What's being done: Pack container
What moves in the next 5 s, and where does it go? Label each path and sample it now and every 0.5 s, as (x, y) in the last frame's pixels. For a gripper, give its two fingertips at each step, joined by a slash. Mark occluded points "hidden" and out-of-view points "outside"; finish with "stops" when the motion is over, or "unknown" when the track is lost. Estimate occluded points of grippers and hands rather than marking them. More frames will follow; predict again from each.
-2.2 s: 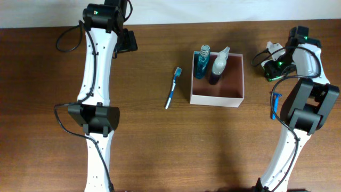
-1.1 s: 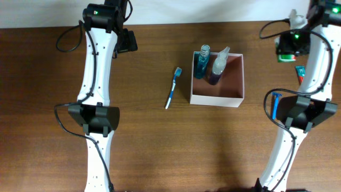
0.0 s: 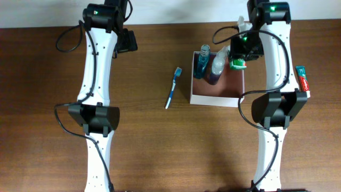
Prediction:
green soap box: (237, 59) (239, 60) (236, 65) (230, 77) (226, 87) stops
robot's right gripper: (231, 60)/(240, 61) (233, 62)/(242, 62) (230, 63)/(241, 63) (229, 64)/(240, 64) (230, 63)/(245, 63) (282, 41)/(309, 48) (327, 54)/outside (320, 62)/outside (301, 74)/(325, 72) (293, 81)/(314, 78) (290, 85)/(310, 83)

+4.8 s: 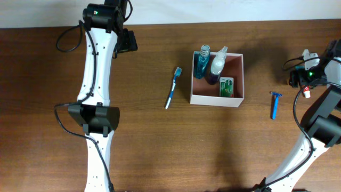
red and teal toothpaste tube: (303, 81) (303, 81) (303, 81) (304, 81) (309, 78) (296, 60) (276, 57) (251, 62) (235, 75) (234, 81) (234, 81)
robot's right gripper: (290, 84)/(311, 82) (291, 84)/(309, 83) (296, 85)/(308, 84) (302, 86)/(306, 86) (309, 83)/(310, 83) (304, 62)/(307, 62) (261, 52)/(262, 52) (243, 53)/(244, 53) (230, 61)/(233, 61) (236, 60)/(249, 62) (271, 51)/(297, 58)

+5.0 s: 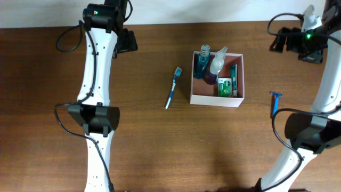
robot's right gripper: (271, 51)/(297, 58) (269, 84)/(296, 90) (267, 89)/(293, 96) (263, 96)/(286, 102) (265, 98)/(287, 105) (264, 99)/(286, 106) (264, 99)/(285, 106) (265, 100)/(285, 106) stops

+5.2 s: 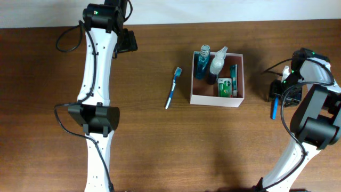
blue razor: (275, 105) (276, 105) (277, 105) (276, 105) (274, 90) (245, 75) (229, 81) (227, 83) stops
robot's left gripper: (102, 54)/(129, 49) (102, 54)/(129, 49) (102, 54)/(129, 49) (102, 54)/(129, 49) (102, 54)/(129, 49) (102, 54)/(129, 49) (102, 54)/(129, 49) (102, 54)/(129, 49) (102, 54)/(129, 49) (102, 53)/(129, 49) (114, 57)/(140, 52)
robot's right gripper: (269, 102)/(283, 106) (274, 103)/(278, 104) (275, 103)/(276, 103) (275, 105)/(275, 105) (274, 84)/(274, 84) (242, 65)/(242, 65) (234, 64)/(244, 65) (251, 59)/(277, 63) (302, 65)/(327, 77) (315, 72)/(340, 86) (315, 72)/(340, 86)

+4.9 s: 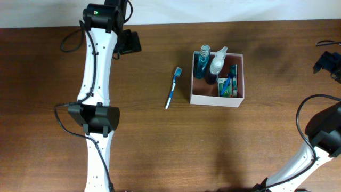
blue and white toothbrush: (173, 87) (173, 87) (173, 87) (173, 87) (173, 87) (173, 87) (173, 87) (169, 87) (166, 85) (165, 76) (167, 54)
robot's left gripper: (108, 56)/(134, 50) (136, 58)/(160, 61) (150, 76)/(172, 83) (156, 76)/(178, 83) (155, 83)/(177, 90) (156, 84)/(177, 91) (155, 87)/(176, 94) (161, 89)/(170, 92) (165, 90)/(166, 91) (165, 85)/(165, 85) (167, 50)/(168, 50)

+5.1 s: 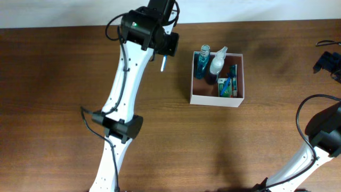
blue and white toothbrush: (167, 48) (213, 63) (237, 65) (234, 71) (222, 80) (216, 83) stops
robot's left gripper: (168, 47)/(169, 48) (208, 63)/(208, 64) (234, 66)/(234, 67) (233, 74)/(234, 74) (222, 77)/(223, 79) (217, 77)/(222, 81) (204, 47)/(228, 67) (165, 53)/(191, 70) (149, 57)/(176, 73) (154, 30)/(179, 48) (138, 50)/(159, 59)

